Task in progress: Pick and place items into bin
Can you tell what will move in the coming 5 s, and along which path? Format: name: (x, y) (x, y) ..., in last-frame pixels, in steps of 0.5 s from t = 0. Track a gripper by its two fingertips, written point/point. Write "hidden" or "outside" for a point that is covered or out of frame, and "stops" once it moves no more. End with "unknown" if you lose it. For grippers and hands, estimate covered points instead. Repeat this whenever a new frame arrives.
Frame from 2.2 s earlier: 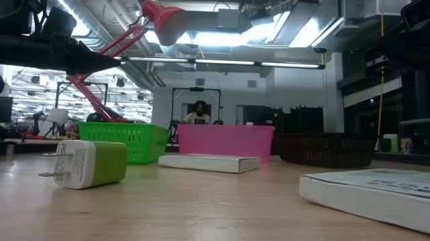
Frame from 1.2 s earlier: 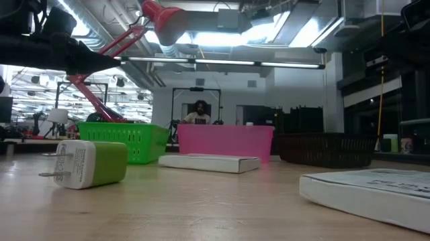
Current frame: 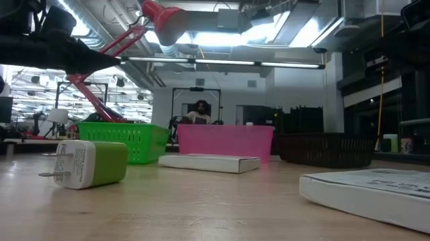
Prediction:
robot's left gripper: (120, 62)/(120, 62) (119, 59)/(119, 59) (115, 54)/(115, 54) (118, 59)/(118, 59) (128, 63)/(128, 63) (144, 53)/(144, 53) (162, 42)/(162, 41) (156, 50)/(156, 50) (179, 84)/(179, 83) (181, 121)/(181, 121) (181, 123)/(181, 123)
robot's right gripper: (384, 39)/(384, 39) (384, 40)/(384, 40) (353, 46)/(353, 46) (347, 45)/(347, 45) (340, 49)/(340, 49) (334, 48)/(334, 48) (306, 44)/(306, 44) (295, 49)/(295, 49) (289, 55)/(289, 55) (290, 66)/(289, 69) (284, 74)/(280, 92)

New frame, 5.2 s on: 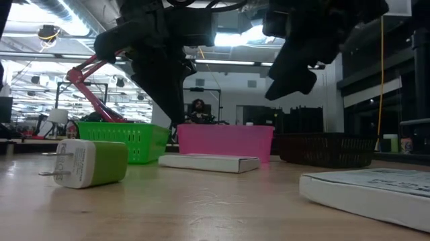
robot's left gripper: (181, 123)/(181, 123) (173, 132)/(173, 132) (169, 141)/(169, 141) (175, 122)/(175, 123) (169, 143)/(168, 143) (171, 147)/(170, 147) (170, 150)/(170, 150) (169, 150)/(169, 150) (168, 150)/(168, 150) (166, 157)/(166, 157) (170, 158)/(170, 158)
robot's right gripper: (272, 78)/(268, 97) (252, 94)/(254, 110) (244, 94)/(247, 109) (243, 95)/(246, 109) (253, 90)/(255, 104) (256, 93)/(257, 107) (256, 92)/(257, 106) (257, 93)/(258, 107) (257, 93)/(258, 107) (257, 93)/(258, 107) (253, 113)/(260, 125)

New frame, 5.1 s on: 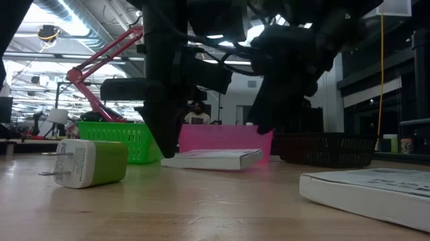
robot's right gripper: (251, 120)/(258, 132) (248, 135)/(258, 145) (244, 142)/(255, 151) (234, 126)/(244, 137) (229, 138)/(238, 151) (239, 145)/(249, 157) (249, 146)/(258, 156) (249, 143)/(258, 153) (247, 148)/(257, 161) (242, 151)/(250, 163) (250, 155)/(250, 156)

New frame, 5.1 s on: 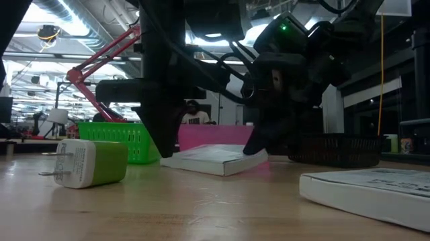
flat white cardboard box: (215, 159) (218, 146) (224, 129) (227, 91) (219, 65) (216, 67) (212, 64) (219, 63) (253, 69) (295, 85) (312, 99)
robot's left gripper: (170, 158)/(170, 158) (179, 132)/(179, 133) (184, 59)/(184, 59) (157, 46)/(157, 46) (134, 40)/(134, 40) (123, 36)/(123, 36) (123, 35)/(123, 35) (124, 35)/(124, 35) (125, 36)/(125, 35) (126, 32)/(126, 32) (126, 32)/(126, 32)
robot's right gripper: (250, 155)/(250, 156) (254, 137)/(254, 138) (260, 121)/(260, 121) (262, 83)/(262, 83) (245, 64)/(245, 64) (245, 72)/(245, 73) (237, 71)/(237, 71) (238, 74)/(238, 74) (274, 61)/(274, 62) (322, 81)/(322, 81) (348, 94)/(348, 94)

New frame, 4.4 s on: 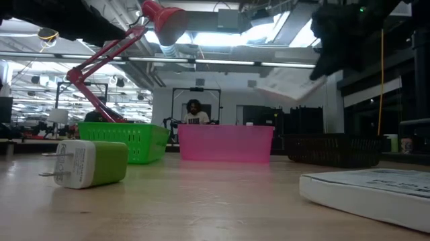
flat white cardboard box: (292, 82) (309, 96) (326, 110) (329, 117) (327, 127) (325, 150) (326, 155) stops
robot's right gripper: (315, 78)/(316, 78) (347, 94)/(348, 94) (353, 97)/(354, 97) (356, 109)/(356, 109) (348, 105)/(349, 106) (345, 104)/(348, 106) (328, 97)/(330, 99) (285, 61)/(285, 61) (279, 59)/(279, 59) (295, 85)/(295, 85) (321, 103)/(321, 103)

